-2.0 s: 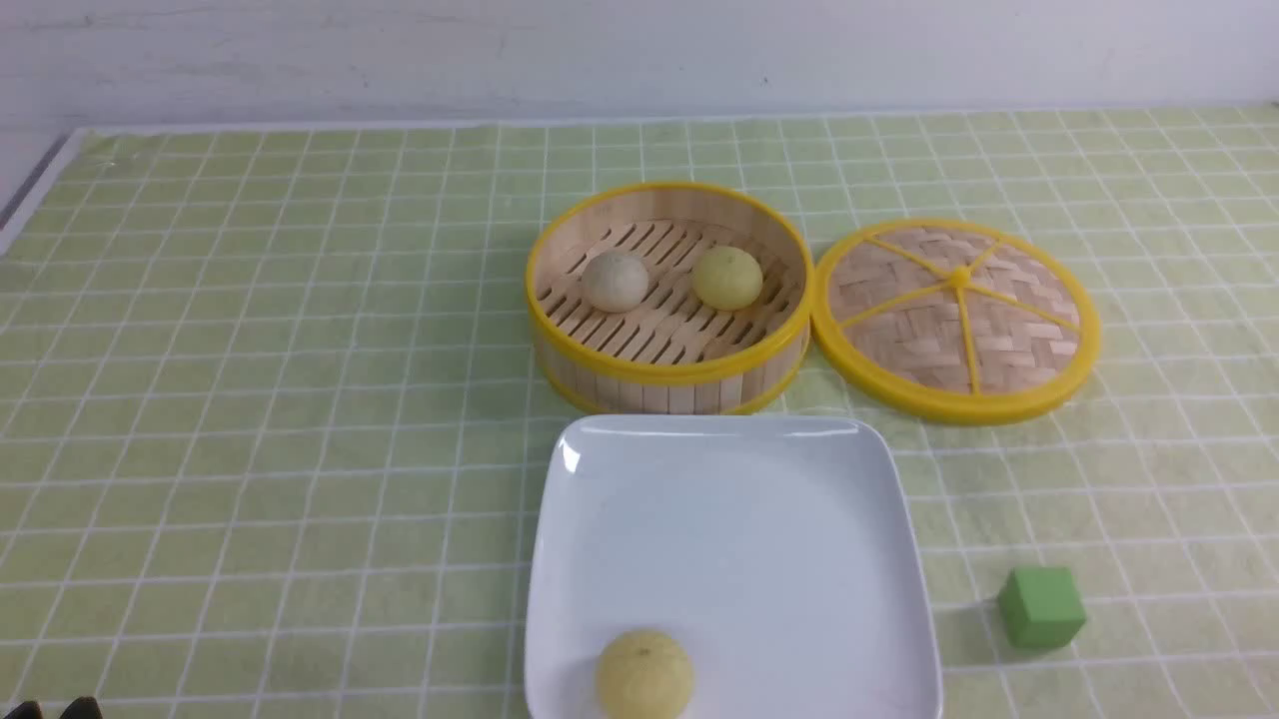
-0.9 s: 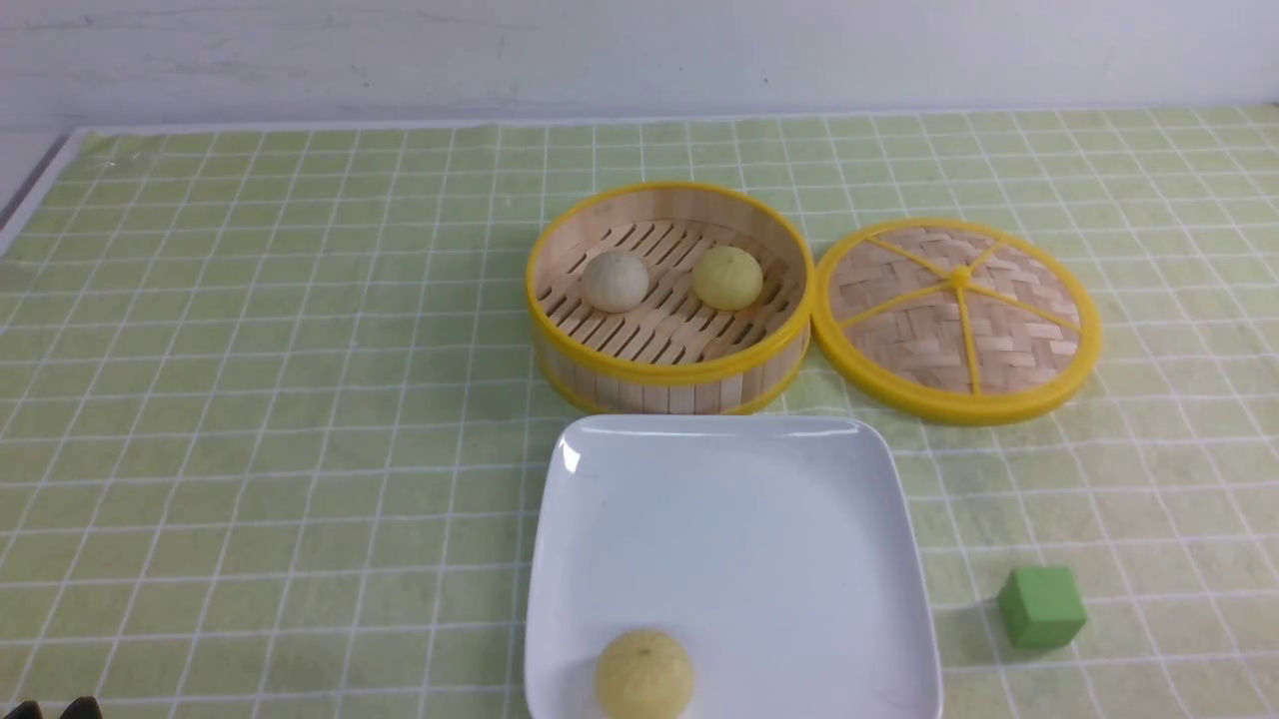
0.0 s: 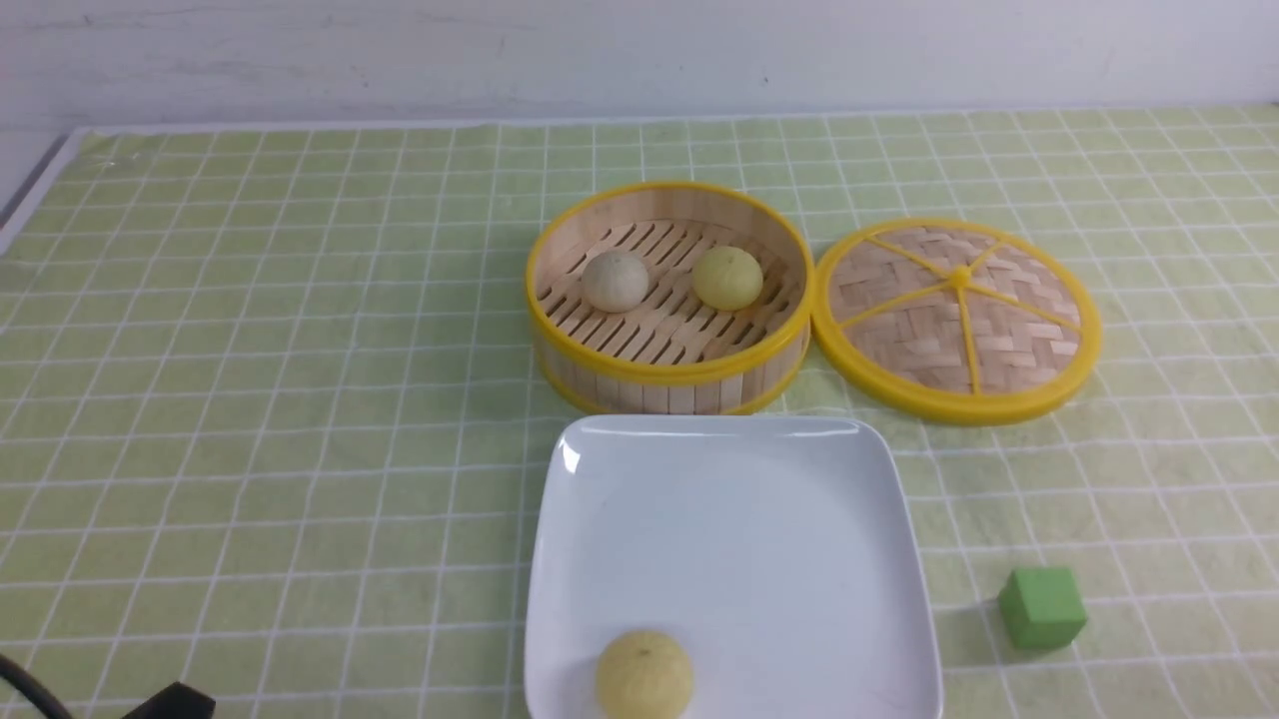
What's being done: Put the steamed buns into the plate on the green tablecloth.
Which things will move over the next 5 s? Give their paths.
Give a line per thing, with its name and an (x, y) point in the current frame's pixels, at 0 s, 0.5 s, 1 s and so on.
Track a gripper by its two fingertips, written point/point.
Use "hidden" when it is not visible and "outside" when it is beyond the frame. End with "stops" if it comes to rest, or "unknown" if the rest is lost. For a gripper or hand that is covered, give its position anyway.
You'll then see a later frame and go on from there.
yellow steamed bun: (727, 278) (727, 278) (727, 278) (728, 278) (729, 280) (819, 258) (811, 549) stops
robot's left gripper: outside/(191, 705) (54, 685)/(55, 684) outside outside/(259, 701) (201, 709)/(274, 684) outside/(276, 710) outside/(278, 711) outside/(281, 709) (240, 647)/(241, 647) (435, 327)/(477, 323) (572, 245)/(629, 258)
robot's right gripper: outside outside (964, 526)/(971, 523) (756, 305)/(797, 290) (722, 275)/(754, 262) (813, 238)/(816, 237) (797, 535)/(817, 520) (867, 430)/(937, 379) (1251, 515)/(1251, 515) outside outside

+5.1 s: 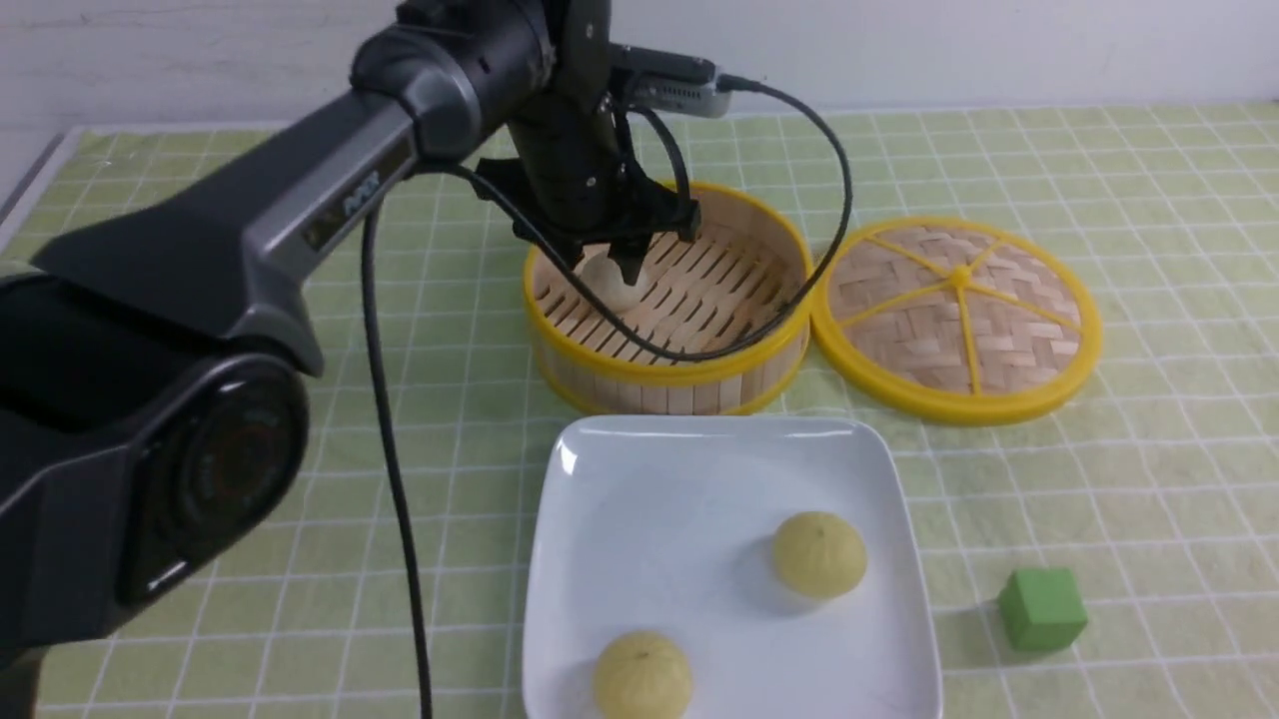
grey-white steamed bun: (614, 280) (614, 280) (625, 372) (636, 465) (645, 541) (643, 550) stops
robot's left gripper: (580, 258)/(635, 270) (607, 287)/(623, 291) (596, 77)/(601, 78) (580, 492)/(592, 494) (590, 447)/(663, 460) (596, 375)/(640, 385) (605, 378)/(606, 378) (575, 389)/(577, 389) (493, 263)/(496, 264) (142, 373)/(147, 374) (5, 564)/(7, 564)

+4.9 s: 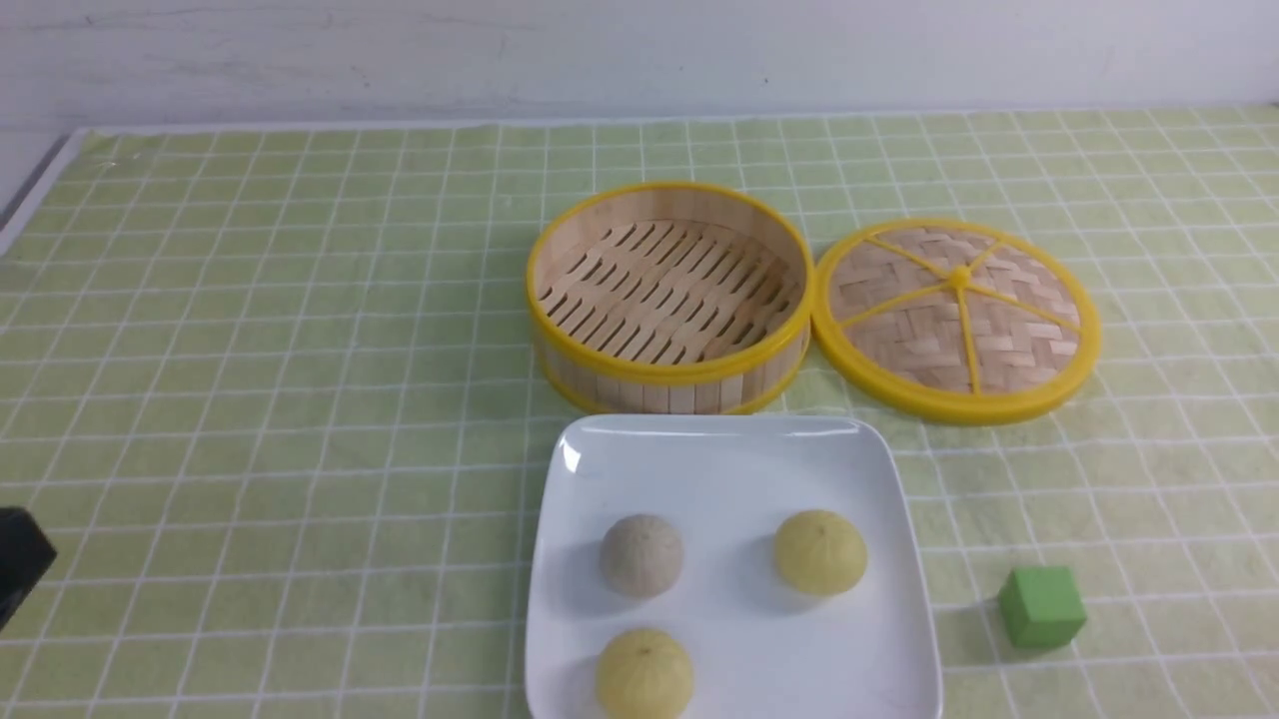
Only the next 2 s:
robot's left gripper: (23, 530)/(25, 530) outside (121, 653)/(129, 655) outside outside

